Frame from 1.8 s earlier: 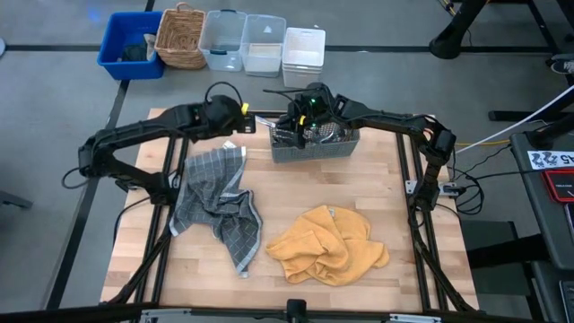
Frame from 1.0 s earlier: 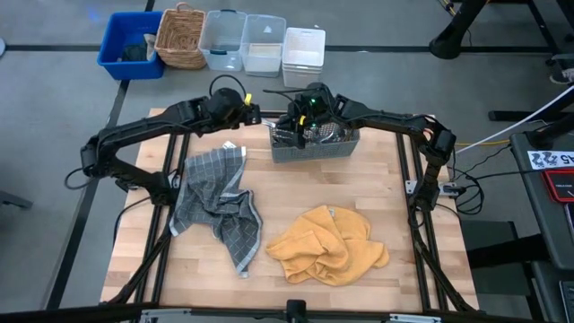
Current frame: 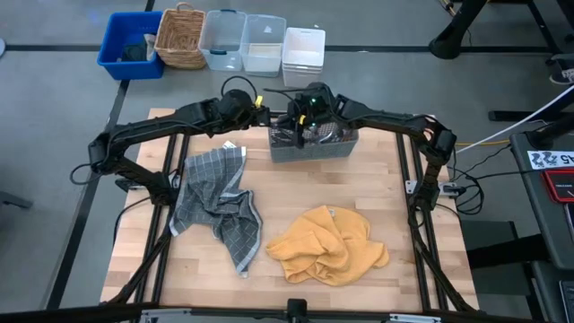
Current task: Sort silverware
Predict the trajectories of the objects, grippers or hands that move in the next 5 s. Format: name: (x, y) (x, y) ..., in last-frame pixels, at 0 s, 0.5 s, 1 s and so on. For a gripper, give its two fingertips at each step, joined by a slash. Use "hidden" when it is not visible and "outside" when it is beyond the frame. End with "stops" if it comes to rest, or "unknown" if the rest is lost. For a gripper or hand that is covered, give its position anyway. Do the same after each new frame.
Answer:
silver utensil: (281, 131) (286, 135) (290, 139) stops
robot's left gripper: (260, 115)/(260, 115) (267, 118)/(267, 118) (290, 128)/(291, 128) (284, 128)/(288, 130) (244, 130)/(247, 133) (230, 167)/(232, 170) (237, 176)/(237, 178) (225, 171)/(225, 172) stops
robot's right gripper: (278, 126)/(278, 124) (283, 118)/(284, 116) (306, 105)/(307, 103) (342, 103)/(343, 101) (370, 118)/(371, 115) (361, 140)/(361, 138) (354, 149)/(354, 148) (353, 160)/(353, 158) (351, 164)/(351, 163) (351, 176)/(352, 174) (354, 175)/(355, 174)

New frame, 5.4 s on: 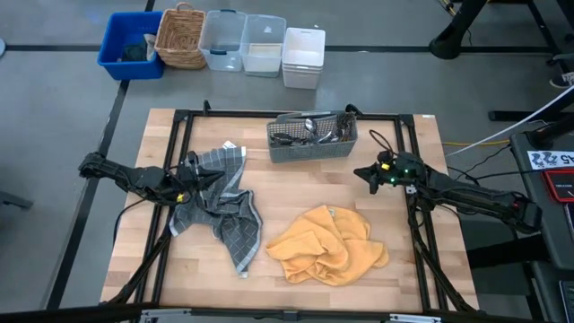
robot's right gripper: (354, 173)/(355, 172) (357, 174)/(357, 173) (359, 192)/(358, 190) (361, 190)/(360, 189) (362, 198)/(362, 196) stops

